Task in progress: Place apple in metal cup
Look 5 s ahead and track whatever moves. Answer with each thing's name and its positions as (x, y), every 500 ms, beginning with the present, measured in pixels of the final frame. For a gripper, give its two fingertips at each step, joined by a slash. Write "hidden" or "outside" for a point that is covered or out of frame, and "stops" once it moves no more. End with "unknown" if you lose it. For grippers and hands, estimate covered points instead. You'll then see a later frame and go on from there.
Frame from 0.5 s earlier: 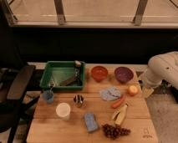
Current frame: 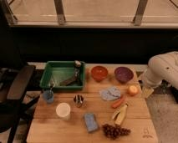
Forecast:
red-yellow apple: (133, 90) (133, 90) (133, 90) (133, 90) (133, 90) (133, 90) (133, 91) (133, 92) (132, 93) (132, 93) (133, 85)
robot's right gripper: (142, 98)/(138, 81) (142, 98)/(138, 81) (142, 98)/(138, 81) (142, 98)/(138, 81) (139, 94)/(134, 78) (134, 95)/(129, 79) (133, 95)/(128, 82) (135, 97)/(131, 84) (134, 98)/(131, 89) (132, 94)/(131, 93) (136, 87)/(135, 86)

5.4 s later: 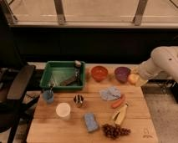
red-yellow apple: (134, 79) (119, 77) (117, 78) (111, 76) (95, 76) (85, 83) (80, 88) (79, 91) (78, 93) (77, 95) (76, 97)
robot's right gripper: (133, 81)/(133, 80) (116, 79)/(116, 78) (116, 79)/(115, 78) (112, 77)/(111, 76) (94, 77)/(93, 76) (84, 83)/(83, 82) (80, 91)/(79, 90) (80, 91)/(79, 90) (78, 94)/(76, 93) (82, 100)/(71, 92) (82, 103)/(68, 94)

